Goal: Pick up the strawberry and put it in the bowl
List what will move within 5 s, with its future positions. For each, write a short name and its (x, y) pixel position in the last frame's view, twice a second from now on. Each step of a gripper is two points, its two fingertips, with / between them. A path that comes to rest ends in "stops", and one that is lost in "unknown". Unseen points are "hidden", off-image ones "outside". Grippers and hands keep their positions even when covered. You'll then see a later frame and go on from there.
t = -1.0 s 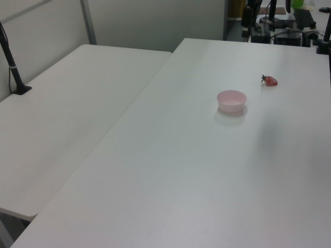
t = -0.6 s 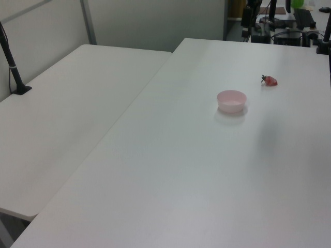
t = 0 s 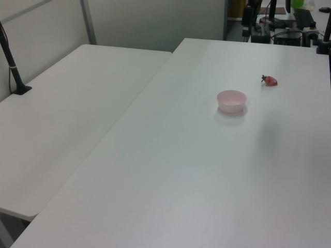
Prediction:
red strawberry: (270, 81) (270, 81) (270, 81) (270, 81) (270, 81) (269, 80) (258, 81) (239, 85) (229, 98) (230, 101) (231, 101)
gripper: (252, 26)/(245, 36) (262, 25)/(263, 36) (269, 52)/(270, 62) (271, 70)/(271, 80) (271, 78)/(271, 88) (270, 81)/(270, 87) (259, 75)/(259, 81) (238, 81)/(236, 86) (234, 92)/(231, 99) (231, 78)/(224, 88) (251, 35)/(242, 43)

